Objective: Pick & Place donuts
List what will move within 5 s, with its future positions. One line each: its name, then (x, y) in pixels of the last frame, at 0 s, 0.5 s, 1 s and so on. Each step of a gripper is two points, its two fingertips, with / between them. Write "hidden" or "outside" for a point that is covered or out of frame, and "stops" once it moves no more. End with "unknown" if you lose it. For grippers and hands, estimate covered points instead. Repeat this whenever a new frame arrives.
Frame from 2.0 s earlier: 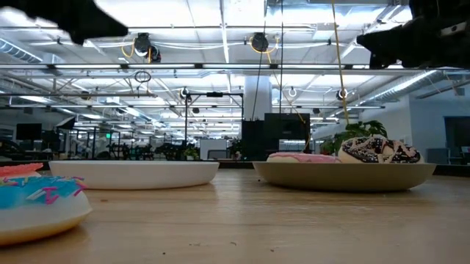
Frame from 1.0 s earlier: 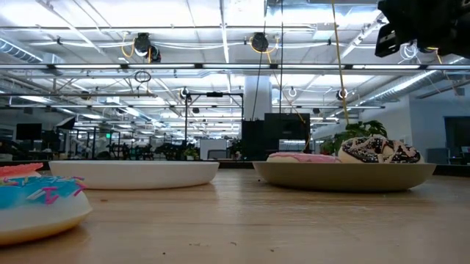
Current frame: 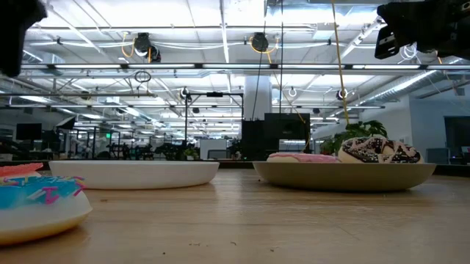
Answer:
white frosted donut: hidden hidden hidden hidden hidden hidden (16, 109) (118, 97) (148, 132) (151, 161) hidden
robot's left gripper: (13, 82)/outside outside outside outside outside outside outside (130, 93)/(130, 93) (164, 146)/(164, 146) (148, 174)/(147, 175) (151, 171)/(148, 175)

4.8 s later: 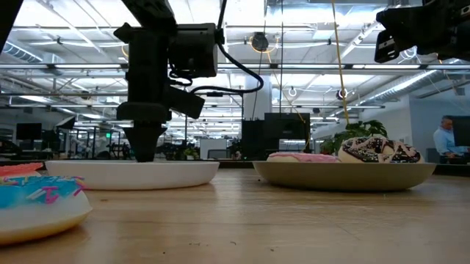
white frosted donut: hidden (158, 153) (161, 163) stops
robot's left gripper: (149, 174)/(148, 176) (162, 154)/(160, 158) (163, 147)/(157, 153) (168, 73)/(162, 71) outside (77, 74)/(77, 74) (82, 105)/(73, 102) (87, 97)/(67, 80) (9, 111)/outside outside outside
robot's right gripper: (383, 18)/(383, 18) (382, 21)/(382, 21) (382, 21)/(382, 21) (382, 21)/(382, 21) (382, 23)/(382, 23) (382, 23)/(382, 23) (376, 27)/(376, 27) stops

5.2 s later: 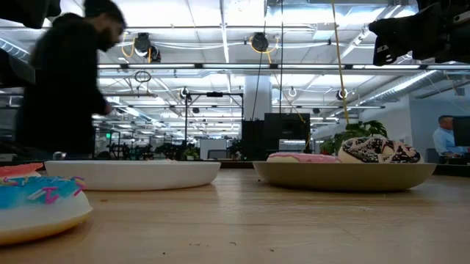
donut with dark topping: hidden hidden hidden hidden hidden (51, 0) hidden hidden (109, 168) stops
robot's left gripper: outside outside outside outside outside (93, 32)/(93, 31) (106, 143)/(106, 143) (105, 183)/(104, 183) (134, 151)/(130, 147) (131, 135)/(123, 127) (132, 21)/(131, 19)

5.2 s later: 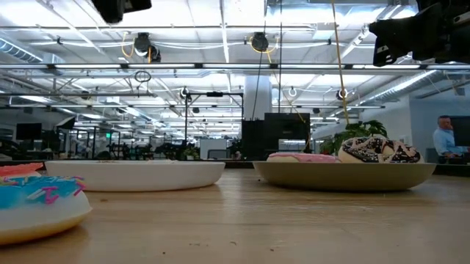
red frosted donut: (6, 182) (6, 182) (6, 182) (4, 182) (3, 183) (3, 167) (51, 105) (135, 77) (146, 141) (133, 159) (135, 148)
robot's left gripper: (120, 24)/(120, 24) (74, 107)/(49, 100) (90, 123)/(0, 107) (71, 170)/outside (62, 195)/outside outside (75, 82)/(72, 81) (142, 81)/(141, 81) (145, 162)/(145, 162) (146, 166)/(131, 166) (157, 155)/(131, 156)

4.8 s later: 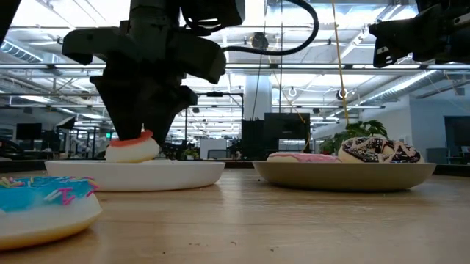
red frosted donut: (132, 149) (138, 148) (143, 146) (143, 145) (153, 146) (165, 147) (166, 147) (158, 147) (160, 147) (178, 130) (185, 132)
robot's left gripper: (154, 156)/(130, 155) (160, 154)/(136, 156) (150, 150)/(134, 152) (148, 151)/(137, 151) (171, 150)/(158, 151) (168, 147)/(163, 151) (166, 144)/(166, 151) (161, 146)/(159, 151) (162, 146)/(160, 151) (183, 137)/(183, 136) (189, 131)/(191, 131)
robot's right gripper: (375, 32)/(375, 32) (375, 32)/(375, 32) (375, 32)/(375, 32) (375, 32)/(375, 32) (373, 31)/(373, 31) (335, 28)/(335, 28) (277, 71)/(277, 71) (209, 102)/(209, 102) (195, 110)/(195, 110) (193, 122)/(193, 122) (195, 127)/(195, 127)

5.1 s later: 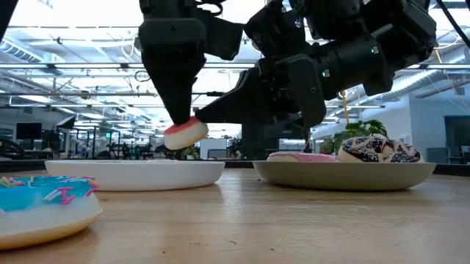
red frosted donut: (186, 133) (150, 150) (112, 163) (97, 167) (97, 167) (88, 169) (90, 164) (119, 116) (154, 9) (163, 23) (184, 36)
robot's left gripper: (190, 130)/(193, 132) (184, 130)/(186, 134) (140, 127)/(130, 134) (131, 135)/(111, 142) (116, 154)/(103, 167) (104, 178)/(82, 195) (98, 175)/(97, 176) (133, 122)/(132, 122) (180, 4)/(178, 0) (182, 18)/(180, 14) (205, 29)/(204, 25)
robot's right gripper: (195, 128)/(195, 128) (200, 139)/(200, 139) (200, 140)/(200, 140) (200, 140)/(200, 140) (204, 148)/(204, 148) (204, 148)/(204, 148) (204, 147)/(204, 147) (202, 143)/(202, 143) (230, 115)/(230, 115) (224, 68)/(216, 44) (213, 36)/(208, 15)

